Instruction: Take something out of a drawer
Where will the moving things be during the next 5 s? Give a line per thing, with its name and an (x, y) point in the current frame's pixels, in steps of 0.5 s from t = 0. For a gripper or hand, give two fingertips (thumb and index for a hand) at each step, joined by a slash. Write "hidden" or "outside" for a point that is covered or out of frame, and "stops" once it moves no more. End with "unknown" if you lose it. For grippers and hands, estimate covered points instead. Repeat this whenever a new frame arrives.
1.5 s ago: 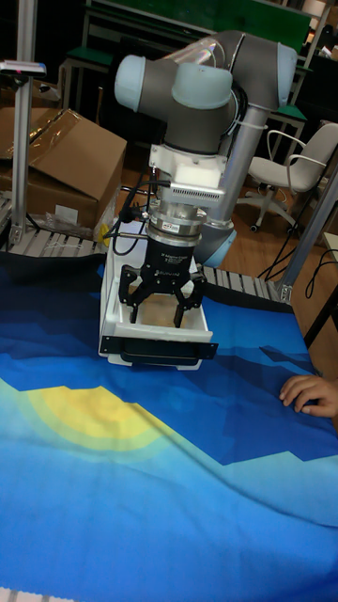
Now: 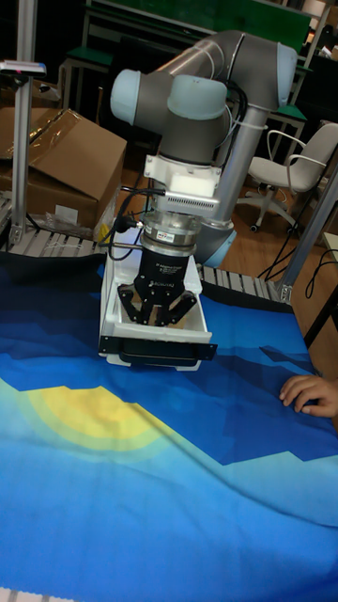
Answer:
black two-finger gripper: (144, 332)/(158, 334) (142, 326)/(169, 327) (140, 319)/(180, 320) (139, 321)/(184, 320) (137, 321)/(182, 321) (135, 319)/(180, 318) (135, 319)/(182, 319) (138, 322)/(185, 321) (141, 325)/(188, 324) (150, 329)/(185, 327) (162, 332)/(178, 332)
human hand: (303, 410)/(296, 411) (295, 409)/(288, 410) (288, 408)/(280, 408) (285, 408)/(277, 408) stops

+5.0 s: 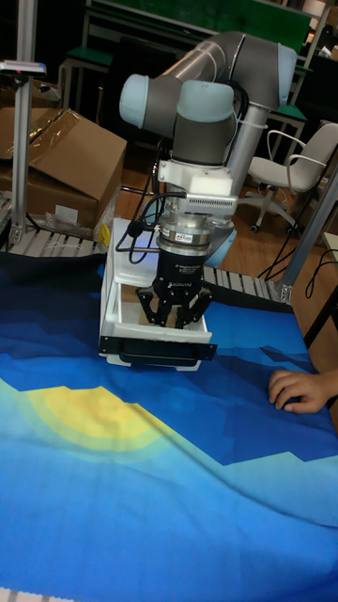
hexagonal wooden block: (161, 317) (161, 318) (161, 320) (162, 321) (162, 321) (162, 321) (163, 315) (165, 299) (167, 282) (167, 276) (167, 269)
black two-finger gripper: (162, 332)/(178, 332) (154, 328)/(180, 327) (145, 324)/(182, 322) (136, 321)/(184, 317) (136, 325)/(182, 320) (141, 326)/(179, 321) (145, 318)/(179, 313) (147, 299)/(183, 295) (148, 279)/(187, 277) (148, 272)/(188, 270) (148, 265)/(189, 263)
human hand: (285, 408)/(277, 408) (285, 408)/(277, 408) (285, 408)/(277, 408) (285, 408)/(277, 408) (285, 408)/(277, 408) (285, 408)/(277, 408) (275, 398)/(262, 392) (250, 370)/(224, 352) (225, 343)/(186, 312) (239, 338)/(209, 318) (254, 332)/(232, 325)

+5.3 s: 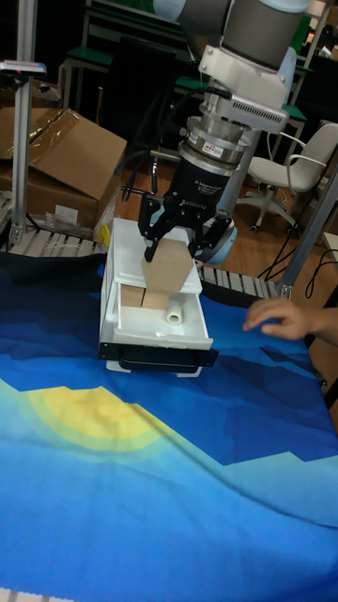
hexagonal wooden block: (167, 266) (169, 262) (174, 261) (182, 261) (187, 261) (180, 251) (172, 241) (170, 247) (168, 253) (167, 259) (167, 261)
black two-finger gripper: (148, 261)/(189, 259) (149, 257)/(191, 255) (154, 256)/(196, 254) (161, 257)/(204, 255) (167, 258)/(209, 255) (160, 248)/(200, 246) (153, 238)/(192, 236) (152, 244)/(189, 243) (150, 250)/(186, 249) (148, 255)/(184, 254) (149, 259)/(184, 255)
human hand: (262, 329)/(246, 329) (272, 355)/(258, 352) (275, 365)/(263, 361) (275, 364)/(263, 362) (275, 363)/(262, 362) (271, 364)/(261, 363) (268, 365)/(259, 364) stops

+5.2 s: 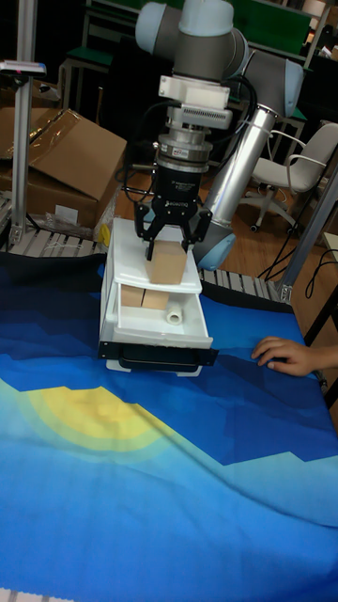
black two-finger gripper: (149, 260)/(184, 256) (145, 249)/(185, 247) (141, 239)/(185, 238) (141, 230)/(184, 232) (157, 233)/(176, 234) (164, 235)/(173, 237) (158, 239)/(175, 241) (155, 242)/(177, 244) (162, 240)/(178, 242) (169, 239)/(179, 240) (175, 238)/(180, 239)
human hand: (268, 365)/(259, 364) (268, 365)/(259, 364) (268, 365)/(259, 364) (268, 365)/(259, 364) (268, 364)/(259, 364) (272, 366)/(264, 367) (282, 372)/(274, 374) (289, 377)/(283, 379) stops

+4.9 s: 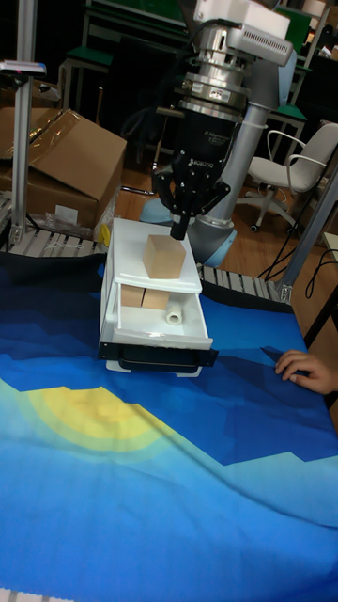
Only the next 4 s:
black two-finger gripper: (175, 238)/(180, 239) (175, 239)/(180, 240) (175, 239)/(180, 240) (175, 240)/(180, 241) (170, 252)/(176, 253) (166, 264)/(171, 265) (163, 274)/(167, 275) (154, 274)/(159, 275) (146, 275)/(150, 276)

